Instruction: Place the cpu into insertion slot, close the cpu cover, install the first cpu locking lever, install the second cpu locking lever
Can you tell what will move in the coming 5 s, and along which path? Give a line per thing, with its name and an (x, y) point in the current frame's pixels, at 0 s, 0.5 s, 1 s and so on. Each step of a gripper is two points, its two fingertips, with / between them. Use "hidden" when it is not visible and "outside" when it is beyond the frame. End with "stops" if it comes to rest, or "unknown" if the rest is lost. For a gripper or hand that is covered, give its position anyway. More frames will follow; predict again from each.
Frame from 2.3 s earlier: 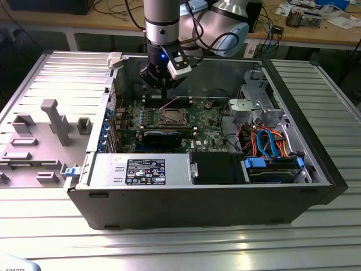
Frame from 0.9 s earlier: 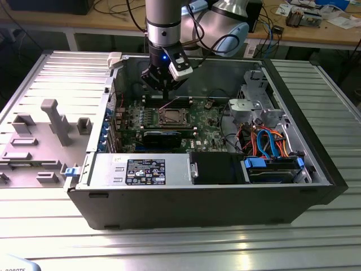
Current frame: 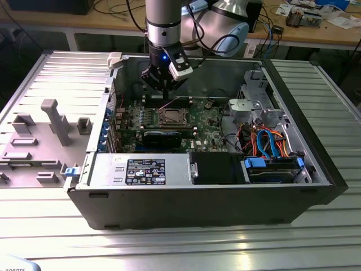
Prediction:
gripper: (166, 100)/(166, 100) (166, 100)/(166, 100) (167, 101)/(167, 101) (168, 101)/(168, 101) (169, 101)/(169, 101) (171, 101)/(171, 101) (173, 101)/(173, 101) (175, 102)/(175, 102) (176, 103)/(176, 103) stops

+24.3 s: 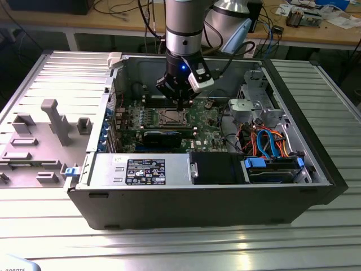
gripper: (180, 110)/(180, 110) (180, 110)/(180, 110) (180, 110)/(180, 110) (180, 110)/(180, 110) (180, 114)/(179, 114) (178, 116)/(178, 116) (176, 120)/(176, 120) (169, 121)/(169, 121) (167, 122)/(167, 122) (164, 122)/(164, 122) (162, 123)/(162, 123)

